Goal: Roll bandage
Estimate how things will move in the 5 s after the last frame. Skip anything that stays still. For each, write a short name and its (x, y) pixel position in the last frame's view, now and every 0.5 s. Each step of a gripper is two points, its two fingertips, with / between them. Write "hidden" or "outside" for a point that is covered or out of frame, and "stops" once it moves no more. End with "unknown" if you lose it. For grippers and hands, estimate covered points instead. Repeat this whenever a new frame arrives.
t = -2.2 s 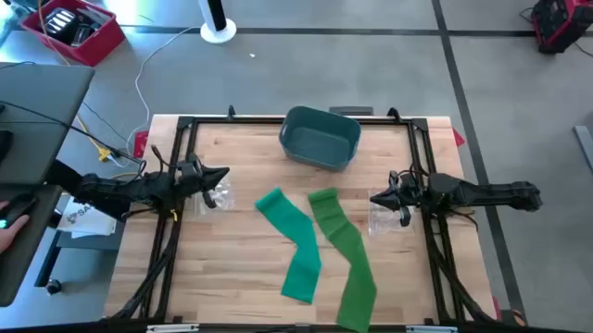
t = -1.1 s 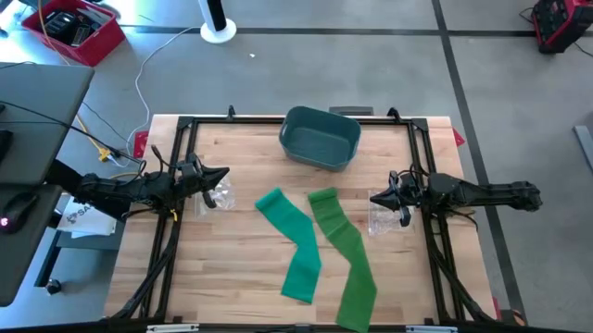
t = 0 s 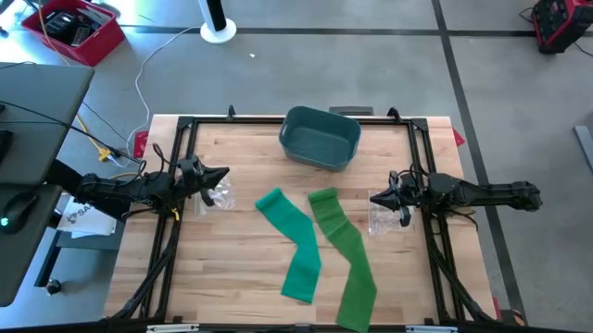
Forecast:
robot's left gripper: (229, 169)/(229, 169) (234, 178)/(234, 178) (253, 184)/(253, 184) (257, 204)/(259, 209) (243, 204)/(247, 211) (247, 198)/(252, 207) (253, 200)/(258, 208) (254, 200)/(259, 208) (257, 194)/(262, 203) (261, 193)/(266, 201) (261, 189)/(266, 197)

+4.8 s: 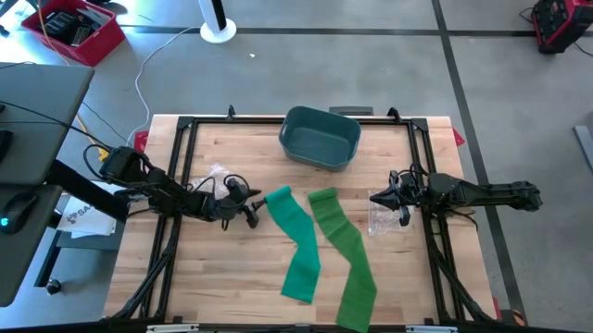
teal bandage: (300, 240) (301, 240) (302, 239) (303, 238) (300, 224) (293, 188) (302, 195) (308, 224) (309, 199) (297, 200) (288, 209)
robot's left gripper: (261, 191)/(266, 199) (265, 187)/(270, 195) (275, 182)/(278, 186) (277, 181)/(277, 182) (277, 164)/(277, 164) (273, 153)/(273, 153) (280, 173)/(280, 173) (280, 231)/(280, 231) (272, 157)/(272, 157) (241, 165)/(241, 165) (240, 174)/(240, 174)

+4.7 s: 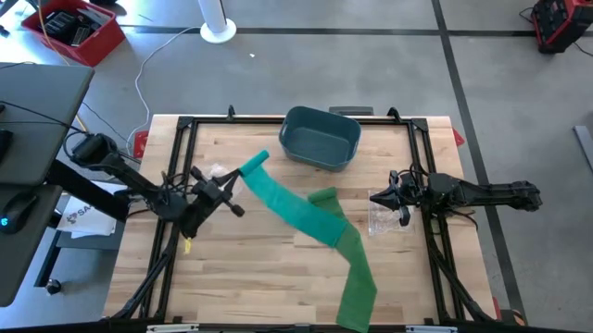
teal bandage: (290, 204) (287, 211) (285, 218) (280, 227) (274, 238) (270, 246) stops
robot's left gripper: (240, 170)/(240, 170) (242, 179)/(242, 179) (249, 197)/(249, 197) (233, 225)/(233, 225) (232, 226)/(232, 226) (241, 234)/(241, 234) (241, 234)/(241, 234) (243, 233)/(243, 233) (243, 234)/(243, 234) (249, 231)/(249, 231) (254, 229)/(254, 229)
robot's right gripper: (369, 199)/(369, 199) (369, 199)/(369, 199) (370, 185)/(370, 185) (367, 191)/(367, 191) (326, 208)/(325, 201) (308, 223)/(301, 207) (291, 232)/(286, 215) (287, 232)/(284, 218) (289, 237)/(286, 225) (289, 236)/(285, 224) (287, 231)/(285, 222)

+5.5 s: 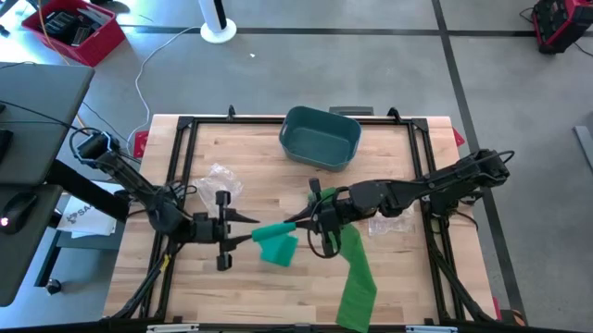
teal bandage: (276, 242) (277, 237) (275, 234) (269, 211) (262, 193) (251, 181) (251, 178) (265, 181) (290, 183) (312, 176) (317, 180)
robot's left gripper: (261, 223)/(261, 235) (264, 220)/(266, 229) (262, 217)/(262, 218) (252, 189)/(252, 190) (230, 150)/(230, 151) (221, 140)/(222, 140) (221, 138)/(221, 138) (225, 142)/(226, 142) (240, 157)/(240, 157) (266, 189)/(266, 189) (293, 220)/(293, 220)
robot's right gripper: (285, 222)/(285, 222) (284, 216)/(284, 216) (288, 209)/(288, 199) (325, 226)/(320, 213) (302, 228)/(296, 219) (285, 230)/(278, 223) (283, 230)/(280, 227) (309, 226)/(309, 226) (341, 228)/(341, 228) (352, 164)/(352, 164) (359, 107)/(359, 107)

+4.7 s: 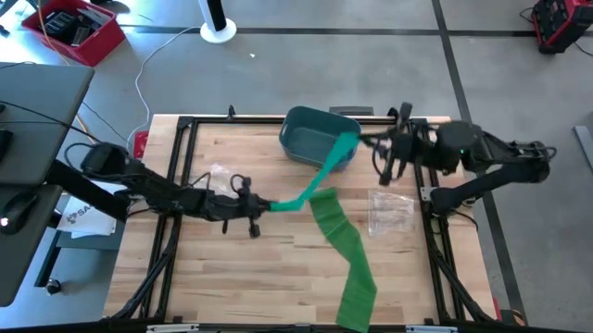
teal bandage: (322, 173) (314, 185) (306, 197) (296, 208) (284, 201) (278, 190) (278, 189) (281, 192) (284, 195) (306, 191) (327, 191)
robot's left gripper: (278, 207)/(278, 207) (296, 232)/(296, 232) (293, 252)/(293, 252) (268, 243)/(268, 243) (258, 200)/(258, 200) (244, 168)/(244, 168) (238, 157)/(238, 157) (227, 150)/(227, 150) (231, 154)/(231, 154) (251, 162)/(251, 162) (266, 163)/(266, 163)
robot's right gripper: (356, 133)/(356, 133) (364, 94)/(364, 94) (343, 114)/(343, 114) (322, 159)/(322, 159) (313, 201)/(313, 201) (319, 225)/(319, 225) (322, 234)/(322, 234) (330, 248)/(330, 248) (330, 246)/(330, 246) (360, 226)/(360, 226) (383, 220)/(383, 220)

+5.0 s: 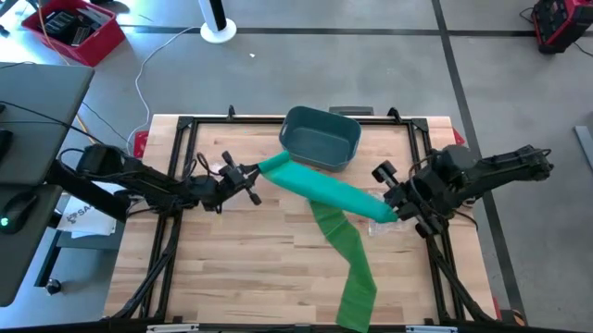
teal bandage: (327, 191) (318, 190) (310, 190) (316, 189) (335, 177) (343, 170) (333, 186) (326, 200) (322, 208) (315, 214) (305, 233)
robot's left gripper: (266, 163)/(266, 163) (260, 156)/(260, 156) (241, 154)/(241, 154) (247, 156)/(247, 156) (276, 180)/(276, 180) (303, 211)/(303, 211) (304, 233)/(304, 233) (303, 232)/(303, 232) (301, 235)/(301, 235) (283, 238)/(283, 238) (283, 249)/(283, 249)
robot's right gripper: (383, 220)/(383, 220) (374, 223)/(374, 223) (372, 238)/(372, 238) (384, 239)/(384, 239) (387, 172)/(387, 172) (373, 116)/(373, 116) (355, 123)/(355, 123) (333, 172)/(333, 172) (338, 165)/(343, 158) (340, 182)/(339, 172) (318, 200)/(317, 190)

